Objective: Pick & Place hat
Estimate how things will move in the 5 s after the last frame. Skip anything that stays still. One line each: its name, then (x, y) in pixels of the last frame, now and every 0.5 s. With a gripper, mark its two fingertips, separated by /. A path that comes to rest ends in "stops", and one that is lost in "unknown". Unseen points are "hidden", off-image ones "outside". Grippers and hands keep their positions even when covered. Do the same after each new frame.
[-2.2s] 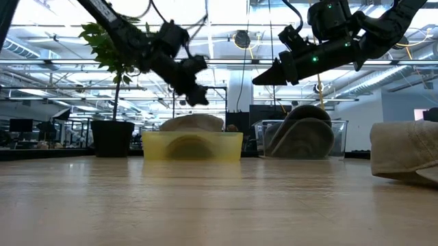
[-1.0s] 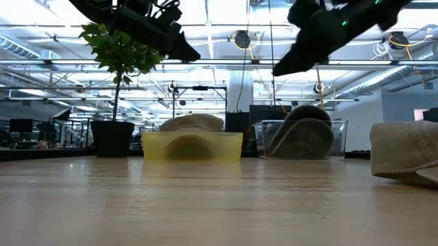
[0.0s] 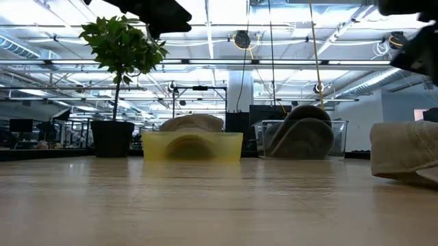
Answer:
beige cap: (417, 153) (417, 153) (420, 153) (417, 155) (391, 137) (319, 99) (239, 77) (220, 92) (200, 106) (188, 116) (187, 118)
robot's left gripper: (193, 28)/(192, 19) (201, 32)/(203, 20) (210, 26)/(213, 12) (210, 25)/(213, 12) (208, 26)/(210, 14) outside outside outside outside outside (156, 5)/outside
robot's right gripper: outside outside outside outside outside (333, 72)/(332, 73) (245, 54)/(245, 54) (209, 80)/(209, 80) (195, 92)/(195, 92) (200, 101)/(200, 101) (199, 101)/(199, 100)

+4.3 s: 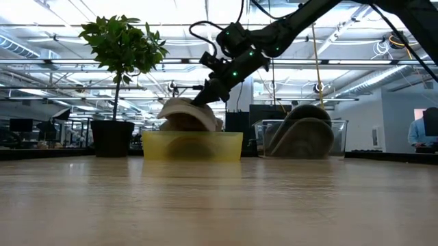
beige cap: (188, 115) (187, 117) (186, 119) (186, 119) (184, 118) (181, 120) (179, 123) (176, 125) stops
robot's left gripper: outside (156, 5)/outside (155, 8)/(156, 1) (155, 10)/(156, 3) (163, 33)/(166, 29) (162, 40)/(166, 37) (161, 41)/(164, 38) (169, 72)/(172, 67) (201, 95)/(201, 92) (189, 101)/(194, 105) (185, 121)/(190, 135)
robot's right gripper: (198, 103)/(198, 103) (199, 101)/(199, 100) (201, 102)/(202, 100) (206, 104)/(206, 105) (210, 122)/(212, 121) (215, 124)/(217, 124) (224, 103)/(227, 107) (240, 86)/(243, 91) (262, 65)/(263, 71) (275, 50)/(276, 57) (276, 49)/(276, 57)

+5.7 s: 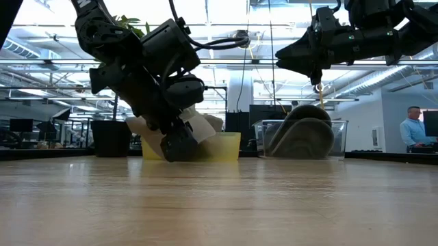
beige cap: (170, 131) (170, 131) (170, 131) (170, 131) (171, 131) (171, 132) (177, 119) (188, 97) (192, 89) (189, 104) (186, 119)
robot's left gripper: (187, 132)/(193, 144) (183, 123)/(190, 136) (166, 69)/(174, 81) (163, 96)/(170, 100) (173, 121)/(180, 126) (176, 125)/(177, 125) (184, 100)/(184, 100) (189, 82)/(189, 82) (189, 93)/(189, 93) (185, 116)/(184, 118) (184, 112)/(183, 114)
robot's right gripper: (276, 55)/(277, 62) (277, 57)/(278, 64) (278, 63)/(279, 69) (278, 62)/(279, 68) (278, 63)/(279, 69) (278, 64)/(279, 70) (279, 67)/(280, 73) (278, 65)/(279, 71) (279, 66)/(279, 70) (279, 67)/(279, 72) (280, 70)/(280, 75)

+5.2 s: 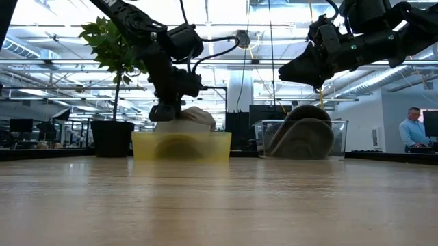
robot's left gripper: (181, 116)/(180, 118) (177, 117)/(177, 119) (185, 103)/(184, 106) (180, 110)/(179, 112) (184, 103)/(182, 115) (183, 73)/(184, 86) (183, 61)/(186, 64) (182, 123)/(183, 123) (190, 136)/(191, 137) (194, 94)/(195, 94) (199, 72)/(200, 71)

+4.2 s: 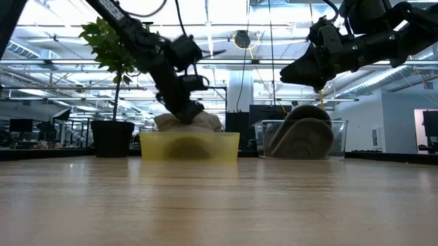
robot's left gripper: (190, 127)/(191, 128) (194, 83)/(195, 83) (202, 62)/(203, 62) (194, 97)/(195, 97) (188, 117)/(189, 116) (188, 117)/(189, 116) (186, 88)/(187, 86) (190, 116)/(191, 115) (208, 147)/(209, 147) stops
robot's right gripper: (281, 72)/(282, 77) (282, 74)/(283, 78) (283, 70)/(283, 75) (304, 108)/(308, 111) (312, 132)/(319, 133) (311, 134)/(317, 134) (301, 127)/(306, 129) (290, 113)/(294, 116) (295, 121)/(299, 123) (298, 123)/(302, 126) (299, 123)/(302, 126)

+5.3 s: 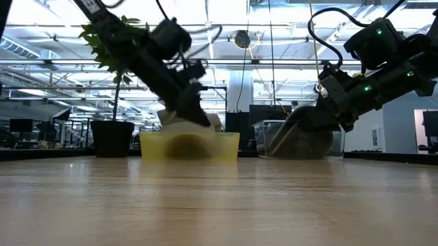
robot's left gripper: (211, 127)/(211, 127) (201, 67)/(201, 66) (165, 53)/(165, 52) (138, 80)/(138, 79) (129, 72)/(128, 70) (122, 93)/(121, 92) (114, 95)/(113, 94) (117, 90)/(116, 89) (114, 90)/(113, 89) (109, 83)/(108, 81) (109, 84)/(108, 82)
robot's right gripper: (299, 123)/(302, 126) (293, 111)/(296, 115) (287, 91)/(287, 96) (298, 65)/(297, 71) (309, 81)/(307, 86) (321, 81)/(318, 87) (327, 89)/(324, 94) (327, 91)/(324, 95) (333, 70)/(327, 76) (338, 64)/(332, 70) (341, 60)/(335, 66)

